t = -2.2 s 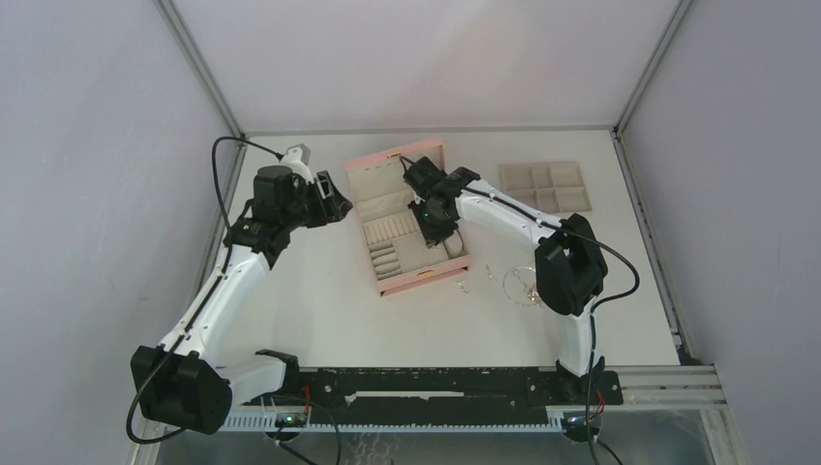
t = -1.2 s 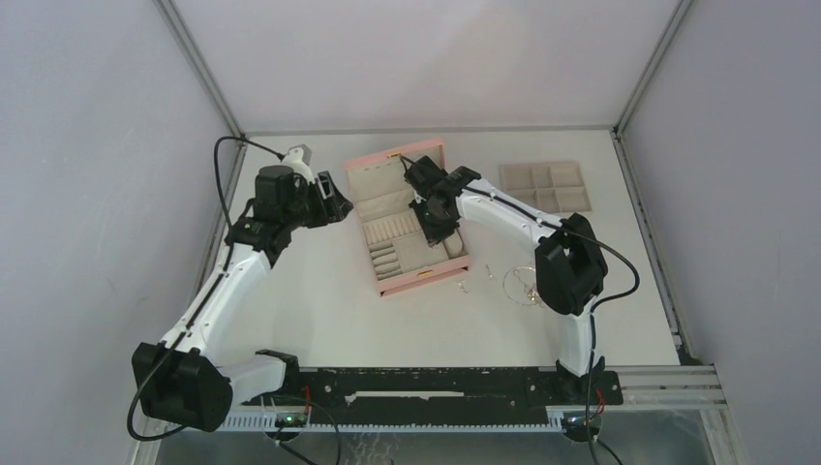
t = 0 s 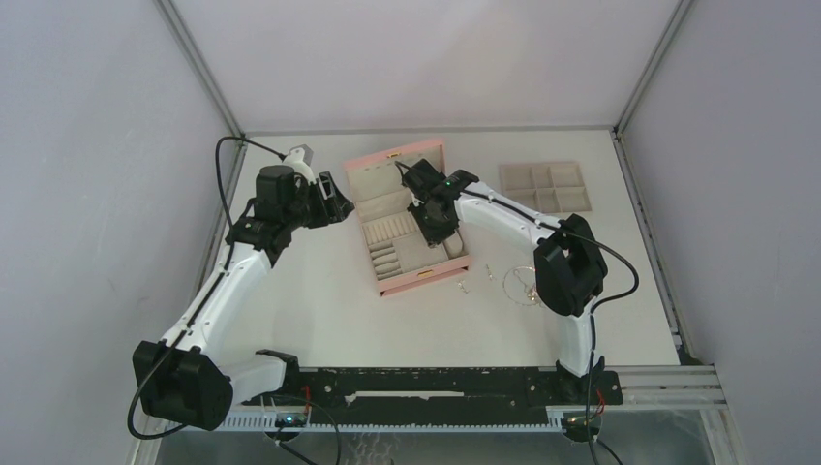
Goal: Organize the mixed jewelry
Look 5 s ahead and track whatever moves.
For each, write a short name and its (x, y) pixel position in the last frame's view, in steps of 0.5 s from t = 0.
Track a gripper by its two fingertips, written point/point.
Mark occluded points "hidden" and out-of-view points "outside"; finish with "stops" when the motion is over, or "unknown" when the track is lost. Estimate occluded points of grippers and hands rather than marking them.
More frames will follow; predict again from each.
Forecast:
robot's left gripper: (331, 209)/(352, 205) (331, 209)/(352, 205) (331, 209)/(352, 205) (331, 209)/(352, 205) (330, 205)/(352, 200) (343, 186)/(369, 187) (337, 191)/(365, 192) (338, 195)/(367, 196) (339, 196)/(367, 196) (339, 196)/(368, 197) (330, 193)/(361, 193)
robot's right gripper: (431, 244)/(436, 242) (433, 244)/(438, 241) (437, 241)/(441, 239) (437, 242)/(442, 241) (453, 221)/(458, 220) (508, 242)/(515, 244) (482, 271)/(486, 272) (486, 264)/(490, 265) (488, 265)/(491, 266) (488, 264)/(488, 264) (490, 242)/(490, 242)

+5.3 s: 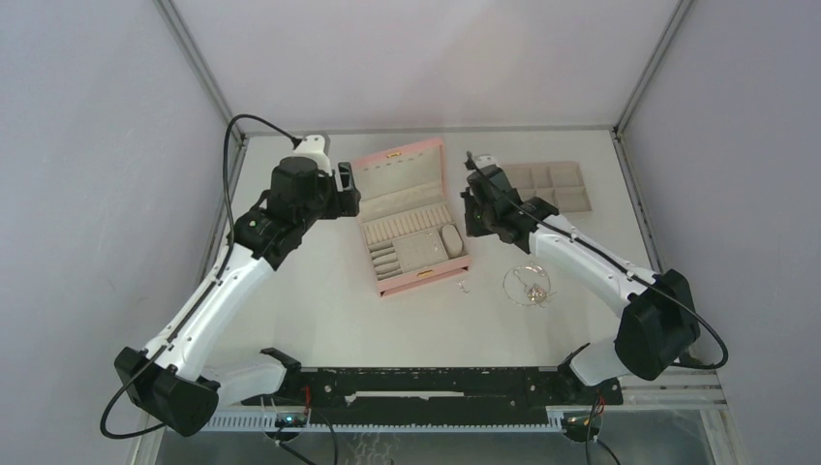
robot's left gripper: (326, 194)/(358, 193) (301, 201)/(333, 194) (298, 209)/(329, 201) (294, 211)/(325, 203) (293, 214)/(324, 206) (291, 217)/(322, 209) (287, 221)/(318, 212) stops
robot's right gripper: (470, 224)/(470, 224) (446, 214)/(446, 214) (437, 212)/(437, 212) (426, 215)/(426, 215) (420, 229)/(420, 229) (416, 234)/(416, 234) stops

